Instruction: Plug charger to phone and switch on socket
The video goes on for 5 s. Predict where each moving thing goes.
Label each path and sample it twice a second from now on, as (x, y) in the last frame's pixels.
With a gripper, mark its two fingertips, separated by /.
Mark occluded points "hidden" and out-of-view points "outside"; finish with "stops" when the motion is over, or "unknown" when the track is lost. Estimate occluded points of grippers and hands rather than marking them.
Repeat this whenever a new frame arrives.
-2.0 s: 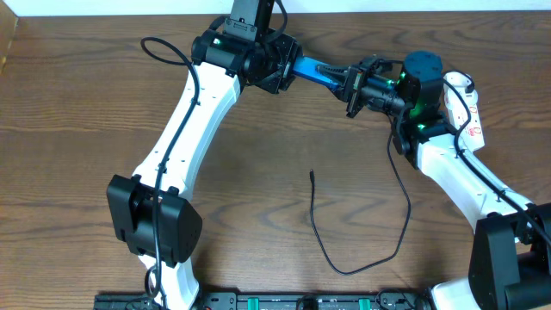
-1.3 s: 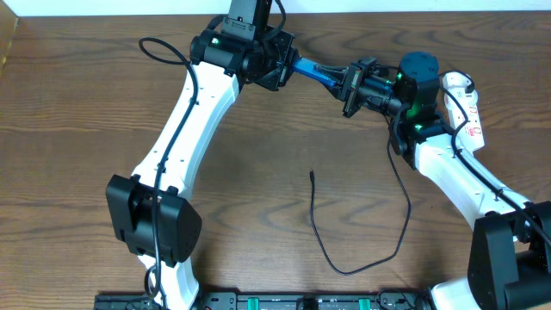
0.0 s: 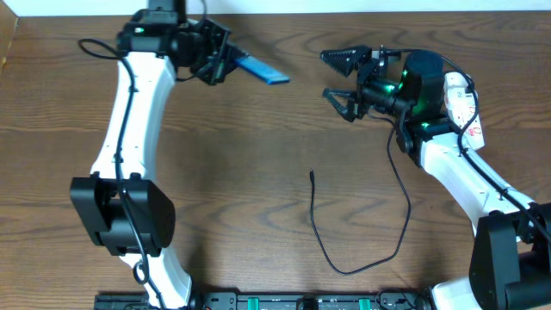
blue-screen smartphone: (257, 68) (228, 92) (219, 97) (220, 94) (220, 93) (220, 93) (220, 93) (220, 93) (221, 85) (220, 59) (217, 28)
black charging cable: (380, 189) (380, 189) (380, 189) (380, 189) (380, 189) (380, 189) (380, 189) (381, 189) (373, 178) (355, 155) (347, 141)
left gripper: (246, 56)/(242, 63) (227, 76)/(222, 81) (223, 80)/(218, 83) (226, 77)/(220, 80) (226, 76)/(220, 79) (226, 75)/(220, 78) (226, 75)/(220, 78) (226, 75)/(220, 78) (226, 66)/(221, 70) (225, 33)/(220, 39) (217, 2)/(213, 6)
right gripper: (320, 55)/(324, 91) (329, 78)/(351, 105) (326, 95)/(361, 117) (302, 135)/(346, 146) (293, 167)/(334, 169) (298, 178)/(328, 177) (304, 180)/(321, 179) (311, 182)/(318, 182) (299, 157)/(305, 158) (271, 112)/(274, 117) (260, 91)/(263, 95)

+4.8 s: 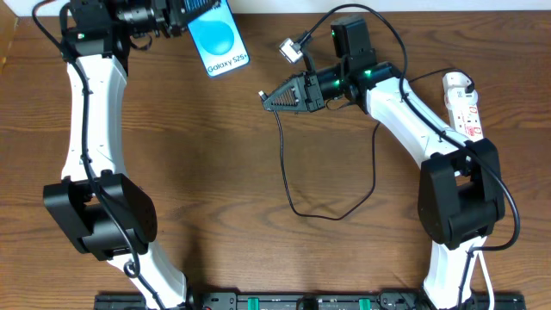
blue-screen smartphone: (217, 35) (217, 16) (238, 13) (238, 16) (238, 19) (239, 18) (241, 17) (234, 25) (220, 39) (235, 70) (253, 90)
black charging cable: (350, 148) (343, 131) (339, 126) (339, 126) (339, 126) (341, 124) (340, 123) (338, 126) (334, 130) (338, 144) (342, 152)
left gripper: (220, 3)/(216, 10) (213, 0)/(209, 0) (232, 0)/(229, 0) (234, 0)/(231, 0) (234, 0)/(231, 0) (236, 0)/(232, 0) (238, 0)/(235, 0) (232, 7)/(228, 9) (219, 18)/(214, 23) (232, 50)/(226, 55) (249, 71)/(242, 77)
right gripper: (263, 102)/(266, 107) (256, 73)/(257, 77) (253, 65)/(256, 69) (253, 65)/(256, 69) (253, 65)/(256, 70) (257, 62)/(260, 66) (257, 61)/(259, 66) (267, 55)/(272, 64) (284, 45)/(294, 61) (305, 82)/(333, 98) (323, 112)/(363, 125)

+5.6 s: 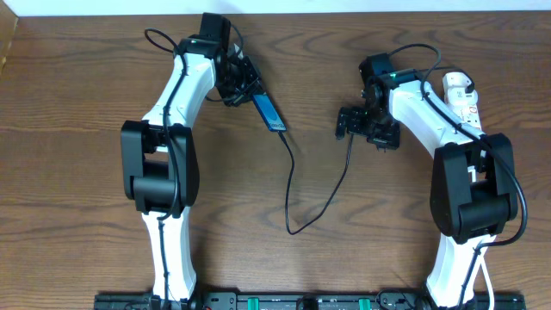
blue-screen smartphone: (266, 106) (278, 115) (286, 124) (294, 132) (306, 133) (309, 137) (316, 142) stops
black charging cable: (345, 156) (350, 161) (351, 168) (352, 176) (356, 176) stops
left gripper: (261, 86)/(254, 92) (275, 96)/(267, 102) (288, 106)/(280, 109) (301, 116)/(293, 117) (313, 117)/(304, 119) (314, 121)/(304, 123) (321, 126)/(311, 127) (320, 125)/(309, 126) (321, 123)/(305, 126) (324, 122)/(297, 128) (325, 121)/(294, 129)
right gripper: (338, 135)/(382, 146) (338, 136)/(382, 147) (334, 132)/(376, 144) (329, 127)/(370, 140) (328, 128)/(368, 139) stops

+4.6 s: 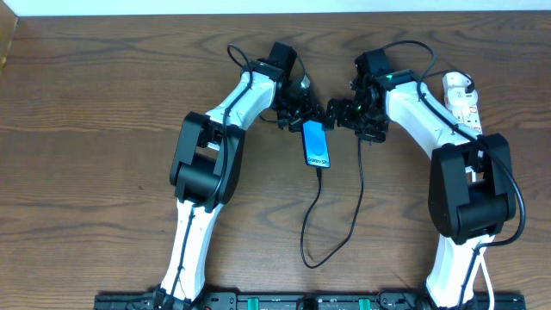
left gripper: (325, 121)/(295, 128) (325, 121)/(294, 129) (325, 118)/(290, 128) (322, 113)/(285, 127) (307, 109)/(272, 126) (276, 110)/(239, 127) (238, 110)/(202, 125) (225, 96)/(207, 107) (214, 84)/(211, 93) stops
right gripper: (325, 127)/(365, 139) (325, 127)/(365, 139) (325, 128)/(365, 139) (325, 128)/(365, 139) (326, 130)/(366, 140) (329, 130)/(368, 140) (333, 130)/(371, 140) (334, 131)/(374, 141) (338, 124)/(379, 133) (397, 82)/(427, 89) (483, 65)/(491, 69)

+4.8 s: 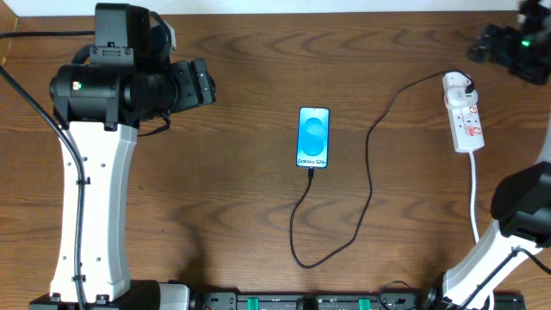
right gripper: (472, 56)/(480, 59) (487, 77)/(494, 83) (460, 91)/(465, 96) (449, 94)/(455, 99) (445, 100)/(450, 105) (444, 98)/(449, 103) (440, 97)/(445, 102) stops

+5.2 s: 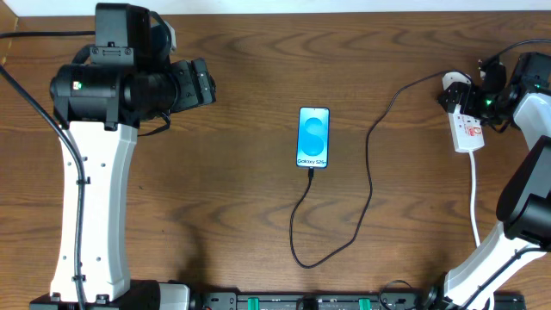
right gripper: (438, 100)/(443, 105) (434, 101)/(439, 106) (437, 102)/(443, 107) (445, 100)/(450, 106) (439, 99)/(444, 104) (437, 100)/(443, 105) (437, 100)/(442, 105) (437, 101)/(442, 106) (436, 102)/(441, 108) (415, 109)/(421, 115) (464, 93)/(467, 105)

